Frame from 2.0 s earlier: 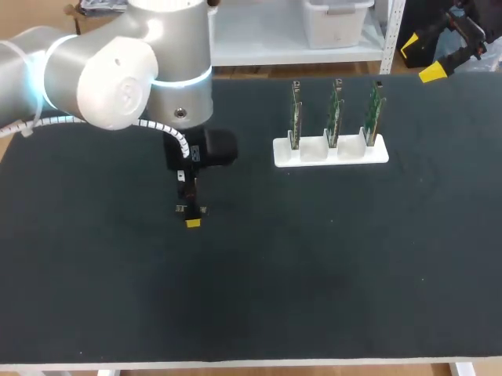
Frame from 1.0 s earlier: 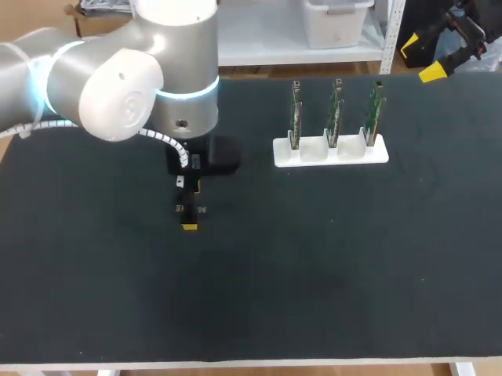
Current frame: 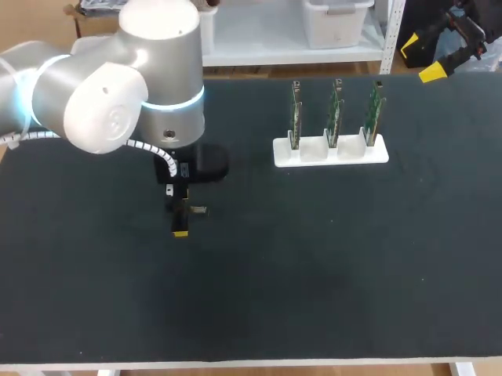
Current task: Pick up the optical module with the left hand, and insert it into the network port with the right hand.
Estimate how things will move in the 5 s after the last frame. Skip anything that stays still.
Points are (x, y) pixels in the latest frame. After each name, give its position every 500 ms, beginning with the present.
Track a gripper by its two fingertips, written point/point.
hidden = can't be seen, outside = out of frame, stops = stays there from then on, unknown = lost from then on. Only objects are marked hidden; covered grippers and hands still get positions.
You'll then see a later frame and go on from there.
small metal optical module: (192, 210) (192, 210) (192, 210) (192, 210) (192, 210) (192, 210) (192, 210) (193, 211) (185, 205) (172, 189) (170, 169)
robot's left gripper: (183, 198)/(182, 232) (177, 198)/(177, 233) (180, 197)/(179, 232) (180, 197)/(180, 231) (183, 195)/(182, 230) (184, 196)/(183, 231) (184, 202)/(183, 224) (183, 209)/(182, 214) (179, 207)/(179, 211) (163, 190)/(162, 193) (161, 173)/(161, 175)

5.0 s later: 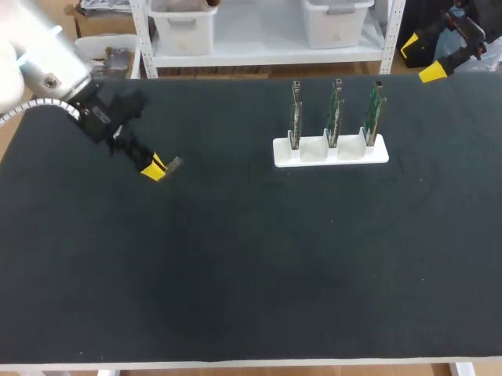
small metal optical module: (170, 169) (186, 142) (202, 115) (210, 102) (212, 101) (230, 85) (260, 59) (287, 45) (312, 34) stops
robot's left gripper: (161, 173)/(161, 175) (164, 142)/(162, 145) (189, 109)/(188, 112) (202, 106)/(201, 108) (203, 104)/(202, 107) (214, 93)/(213, 96) (253, 64)/(251, 67) (288, 53)/(287, 56) (306, 40)/(304, 44) (309, 43)/(307, 46) (309, 43)/(308, 46)

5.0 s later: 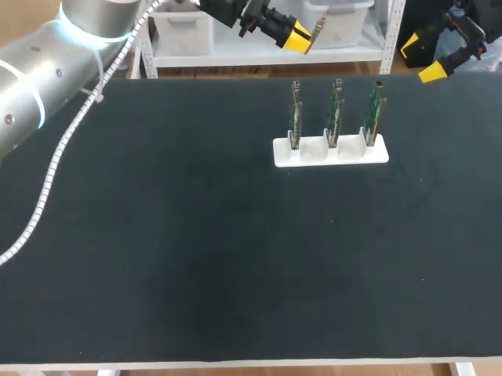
small metal optical module: (315, 36) (337, 24) (361, 14) (374, 20) (380, 27) (390, 32) (395, 32) stops
robot's left gripper: (309, 43)/(308, 46) (343, 15)/(342, 19) (356, 21)/(356, 25) (369, 25)/(369, 29) (372, 32)/(373, 36) (386, 37)/(387, 41) (389, 38)/(390, 42) (390, 38)/(391, 42) (392, 39)/(392, 43) (391, 36)/(392, 40) (389, 41)/(390, 45)

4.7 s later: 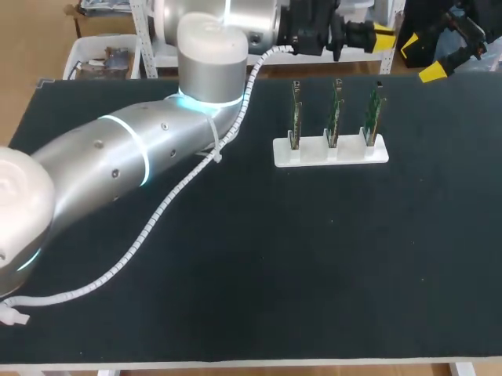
small metal optical module: (397, 31) (397, 36) (396, 41) stops
robot's left gripper: (391, 37)/(392, 41) (389, 43)/(390, 47) (390, 47)/(391, 51) stops
robot's right gripper: (419, 77)/(403, 54) (419, 77)/(403, 54) (419, 77)/(403, 54) (419, 77)/(403, 54) (419, 77)/(403, 54) (414, 67)/(399, 43) (404, 55)/(390, 29) (402, 49)/(388, 23) stops

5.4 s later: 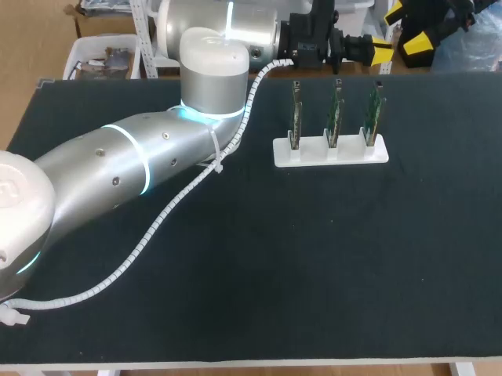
robot's left gripper: (389, 50)/(390, 54) (389, 50)/(390, 54) (389, 50)/(390, 54) (389, 50)/(390, 54) (389, 50)/(390, 54) (387, 43)/(392, 63) (372, 48)/(378, 76) (363, 59)/(367, 85) (363, 61)/(369, 88) (361, 64)/(366, 91) (365, 64)/(371, 91)
robot's right gripper: (404, 48)/(386, 22) (404, 48)/(386, 22) (402, 47)/(386, 23) (393, 36)/(390, 32) (392, 36)/(390, 31) stops

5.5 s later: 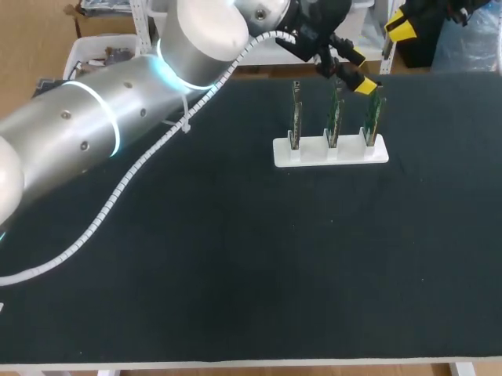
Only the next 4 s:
small metal optical module: (389, 42) (389, 42) (389, 44) (387, 51) (385, 57) (384, 63) (383, 65) stops
robot's right gripper: (389, 35)/(386, 31) (390, 36)/(387, 31) (389, 37)/(387, 32) (390, 46)/(387, 41) (384, 51)/(381, 47) (382, 55)/(379, 51) (381, 58)/(379, 54) stops

